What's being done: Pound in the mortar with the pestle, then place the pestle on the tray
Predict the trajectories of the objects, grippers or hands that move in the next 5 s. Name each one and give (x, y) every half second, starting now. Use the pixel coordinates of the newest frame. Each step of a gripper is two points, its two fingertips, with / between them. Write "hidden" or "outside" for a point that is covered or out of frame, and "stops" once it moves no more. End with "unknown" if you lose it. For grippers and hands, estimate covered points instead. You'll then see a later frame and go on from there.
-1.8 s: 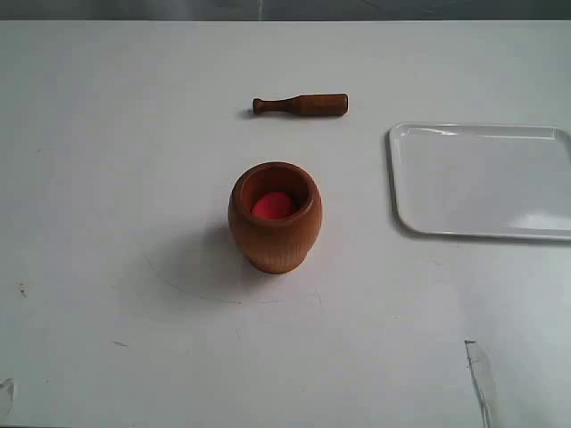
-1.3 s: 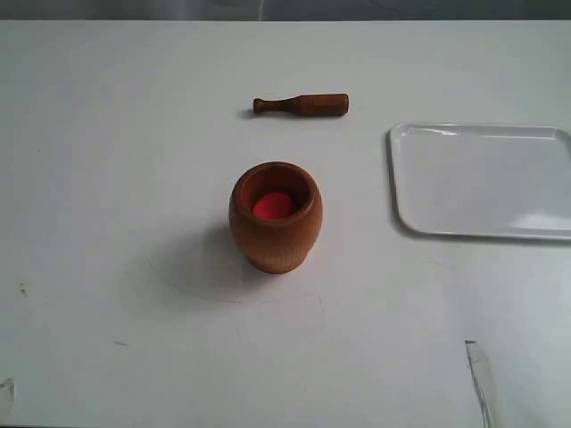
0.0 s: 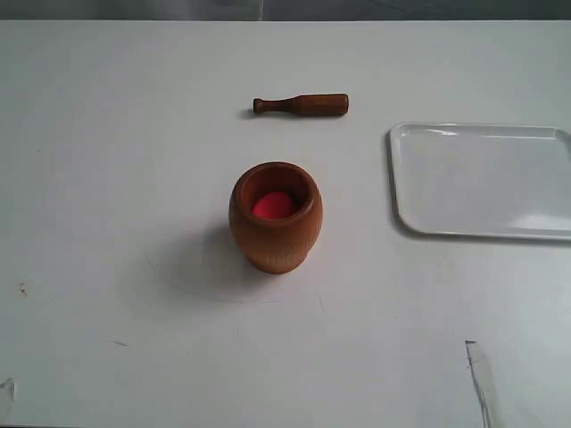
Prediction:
brown wooden pestle: (302, 105) (302, 105) (302, 105) (302, 105) (302, 105) (302, 105) (315, 105) (320, 106) (321, 107) (346, 76) (378, 38)
robot's right gripper: outside outside (328, 9)/(328, 9) (285, 83)/(285, 83) (273, 109)/(283, 80) (267, 122)/(273, 89) (310, 109)/(310, 74) (301, 121)/(305, 91) (301, 121)/(301, 107) (321, 85)/(326, 72) (337, 12)/(346, 0)

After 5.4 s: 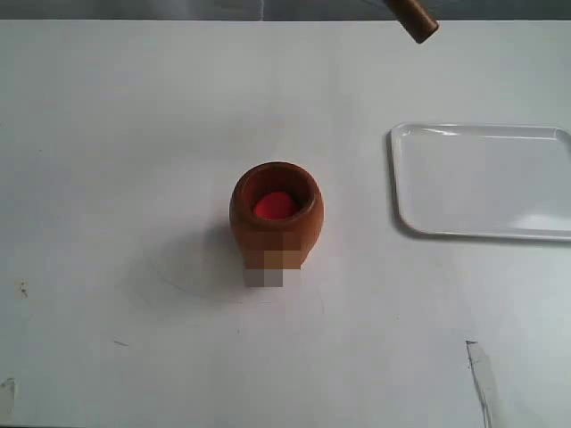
brown wooden pestle: (403, 7) (475, 37) (547, 67) (565, 67) hidden (519, 111) (559, 92) (424, 98) (262, 109) (260, 144) (265, 144)
robot's right gripper: outside (401, 27)/(416, 16) outside (560, 4)/outside outside (509, 17)/(529, 19) outside (390, 27)/(421, 6) (241, 80)/(264, 65) (239, 115)/(261, 102) (245, 144)/(265, 133)

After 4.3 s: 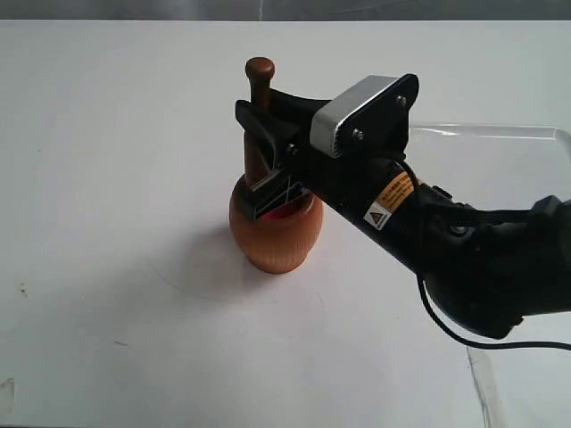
brown wooden pestle: (259, 134) (261, 159) (270, 121) (268, 148) (278, 94) (273, 121) (263, 144) (260, 141) (501, 59) (551, 109) (492, 159)
robot's right gripper: (239, 109)/(261, 96) (244, 145)/(264, 133) (251, 93)/(274, 81) (253, 138)/(273, 125) (256, 18)/(283, 5) (248, 146)/(268, 134) outside (241, 124)/(262, 112) outside (526, 58)/(557, 48) (435, 142)/(455, 137)

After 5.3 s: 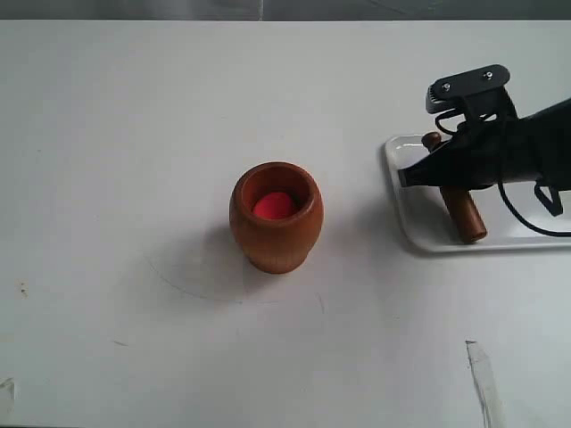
brown wooden pestle: (456, 189) (460, 196) (458, 198) (455, 198) (448, 199) stops
robot's right gripper: (430, 169)/(449, 163) (436, 177)/(455, 172) (439, 173)/(466, 165) (465, 3)/(466, 2) outside outside outside outside outside outside outside

